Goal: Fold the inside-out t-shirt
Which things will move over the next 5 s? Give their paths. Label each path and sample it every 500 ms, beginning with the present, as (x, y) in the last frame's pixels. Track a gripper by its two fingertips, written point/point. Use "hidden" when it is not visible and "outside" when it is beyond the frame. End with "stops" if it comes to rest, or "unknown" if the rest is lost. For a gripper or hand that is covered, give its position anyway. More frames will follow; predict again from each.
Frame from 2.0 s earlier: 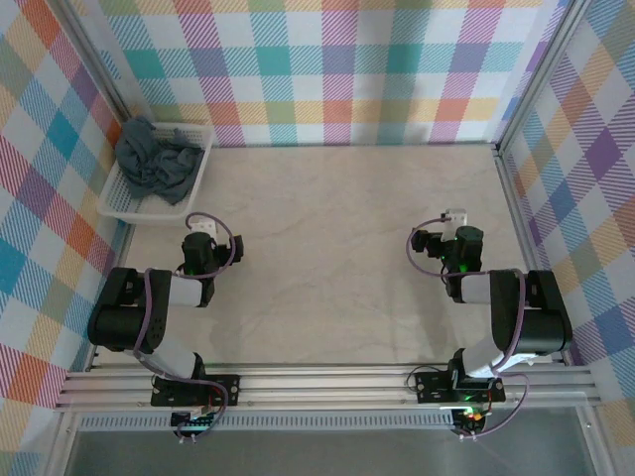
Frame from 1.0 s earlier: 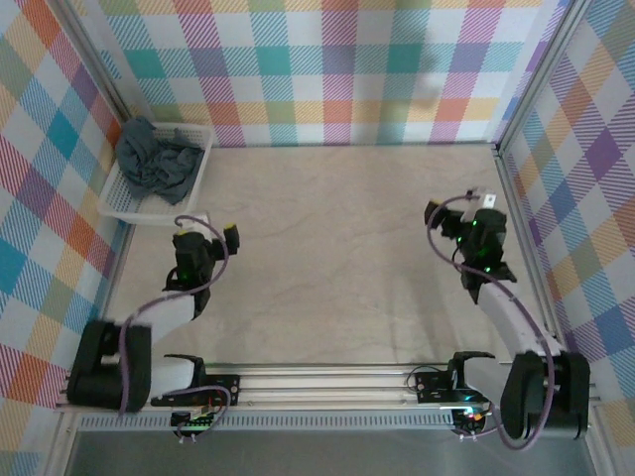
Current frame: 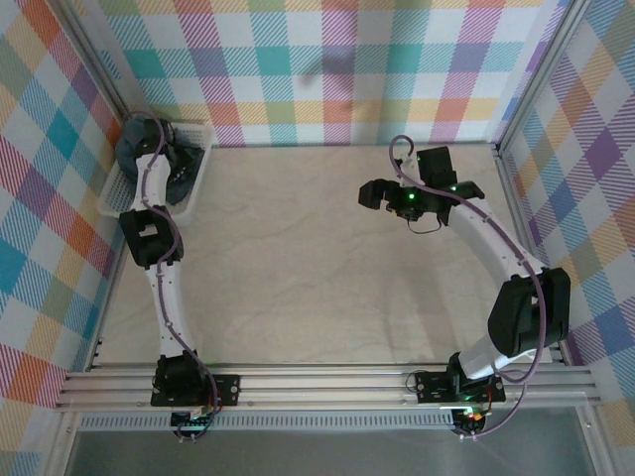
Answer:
blue-gray t-shirt: (159, 163) (159, 149) (270, 232) (268, 239) (269, 245) (278, 243) (325, 196) (241, 186) (220, 259) (207, 264) (214, 260)
robot's left gripper: (179, 172)/(185, 167) (167, 59)/(167, 58) (255, 137)/(256, 135) (229, 191)/(246, 185) (276, 187)/(296, 189) (285, 199)/(285, 199) (252, 119)/(252, 119) (220, 106)/(220, 106) (195, 235)/(195, 235) (122, 266)/(123, 265) (121, 270)/(122, 270)
robot's right gripper: (360, 199)/(386, 207) (369, 189)/(395, 196) (371, 197)/(397, 208) (342, 236)/(369, 243) (320, 250)/(325, 251) (326, 241)/(327, 241) (366, 191)/(366, 191) (408, 156)/(408, 156) (326, 248)/(333, 247) (255, 237)/(273, 233) (239, 244)/(245, 243)

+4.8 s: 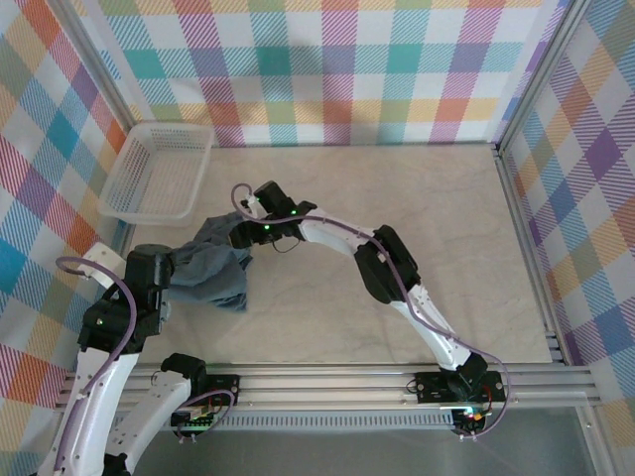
blue-gray t-shirt: (205, 265) (227, 253) (280, 226) (303, 214) (329, 172) (332, 188) (329, 208) stops
robot's left gripper: (122, 270)/(123, 270) (131, 259)/(131, 259) (218, 186)/(219, 185) (195, 124)/(195, 124) (189, 49)/(190, 49) (262, 124)/(278, 120) (278, 160)/(308, 174) (291, 250)/(306, 287) (299, 247)/(314, 283) (352, 270)/(365, 304) (346, 245)/(362, 275)
robot's right gripper: (234, 241)/(252, 236) (260, 232)/(260, 232) (363, 167)/(363, 167) (411, 136)/(411, 135) (483, 48)/(483, 48) (402, 101)/(418, 101) (389, 203)/(405, 205) (386, 291)/(403, 305) (391, 281)/(392, 283) (394, 255)/(394, 256) (395, 259)/(395, 259)

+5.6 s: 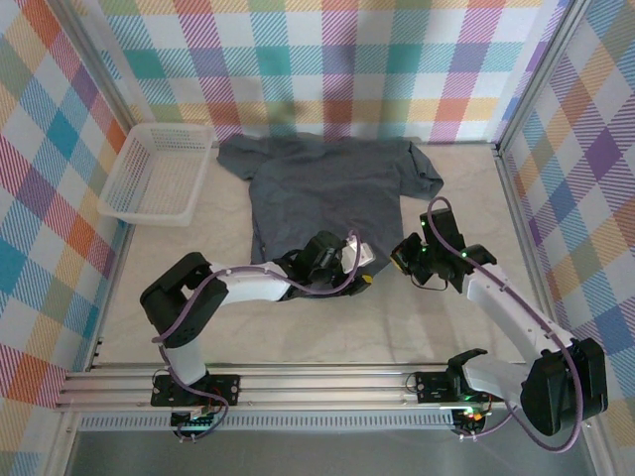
blue-gray t-shirt: (327, 203) (328, 204) (328, 205) (328, 207) (331, 208) (337, 212) (335, 218) (339, 203) (332, 194) (333, 200) (334, 205)
robot's left gripper: (356, 253)/(368, 276) (329, 238)/(344, 254) (299, 224)/(300, 225) (307, 217)/(308, 217) (306, 215)/(307, 216) (332, 182)/(333, 182) (351, 143)/(352, 143) (382, 142)/(383, 142) (352, 147)/(353, 148) (345, 148)/(346, 149) (337, 145)/(338, 146)
robot's right gripper: (394, 257)/(394, 258) (395, 254)/(395, 254) (401, 255)/(403, 256) (314, 266)/(319, 262) (307, 245)/(307, 245) (345, 203)/(345, 203) (324, 206)/(324, 206) (295, 223)/(295, 223) (298, 216)/(299, 216) (321, 217)/(324, 216) (323, 238)/(335, 232)

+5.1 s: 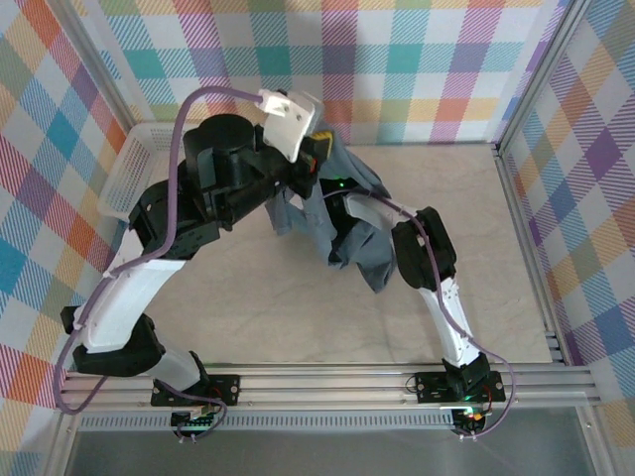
blue-gray t-shirt: (334, 206) (340, 236) (344, 265) (343, 291) (311, 244) (296, 219) (308, 249) (311, 255) (319, 261) stops
robot's left gripper: (323, 129)/(325, 130) (246, 194)/(247, 194) (257, 217)/(284, 213) (319, 246)/(343, 255) (291, 221)/(291, 221) (296, 195)/(297, 195) (294, 208)/(295, 208) (240, 217)/(256, 213) (306, 248)/(326, 245) (301, 254)/(301, 254) (289, 267)/(290, 267)
robot's right gripper: (327, 239)/(328, 239) (323, 219)/(323, 218) (334, 223)/(335, 223) (333, 256)/(333, 256) (364, 290)/(364, 289) (326, 274)/(337, 263) (311, 219)/(311, 219) (327, 225)/(327, 225) (330, 234)/(330, 234) (332, 235)/(343, 236) (324, 230)/(332, 229)

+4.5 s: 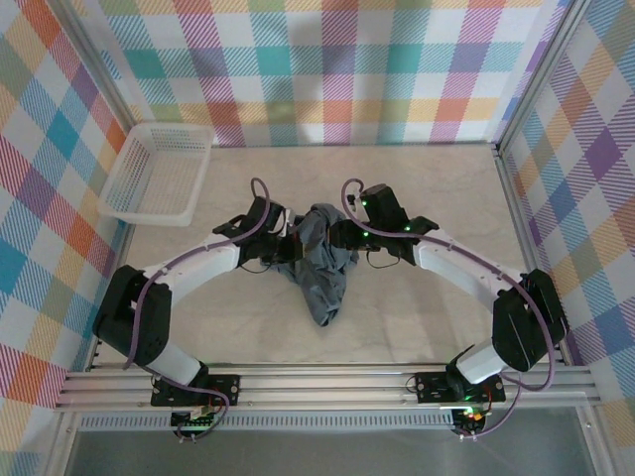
blue-gray t-shirt: (316, 257) (315, 259) (314, 251) (313, 257) (318, 255) (320, 256) (318, 260) (319, 264) (323, 260) (343, 256) (371, 266)
robot's left gripper: (301, 254)/(301, 254) (290, 267)/(290, 267) (248, 284)/(254, 282) (275, 234)/(301, 232) (296, 217)/(296, 217) (296, 209)/(296, 209) (290, 209)/(290, 209) (265, 234)/(284, 231) (291, 244)/(300, 246) (334, 204)/(334, 204) (353, 254)/(372, 268)
robot's right gripper: (332, 235)/(343, 236) (324, 231)/(332, 229) (363, 191)/(363, 191) (355, 209)/(355, 209) (382, 216)/(382, 216) (336, 227)/(348, 223) (310, 249)/(310, 249) (322, 230)/(322, 230) (324, 228)/(324, 228) (374, 227)/(374, 227) (432, 230)/(447, 239)

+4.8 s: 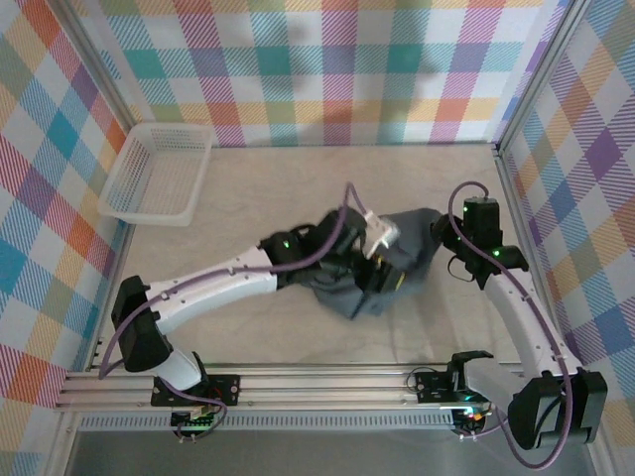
blue-gray t-shirt: (371, 263) (370, 270) (369, 273) (370, 268) (371, 263) (368, 260) (362, 262) (355, 264) stops
robot's left gripper: (384, 262)/(398, 273) (329, 238)/(349, 240) (333, 279)/(357, 282) (329, 258)/(352, 270) (353, 259)/(354, 259) (336, 244)/(337, 244) (327, 263)/(328, 264) (295, 292)/(303, 293) (318, 243)/(335, 249) (336, 245)/(337, 245) (334, 242)/(334, 242)
robot's right gripper: (441, 224)/(457, 234) (375, 256)/(395, 259) (380, 253)/(380, 253) (373, 239)/(373, 239) (381, 217)/(382, 217) (385, 224)/(400, 228) (337, 245)/(351, 248) (341, 227)/(341, 227) (344, 235)/(344, 235) (343, 238)/(343, 238) (372, 241)/(384, 244)

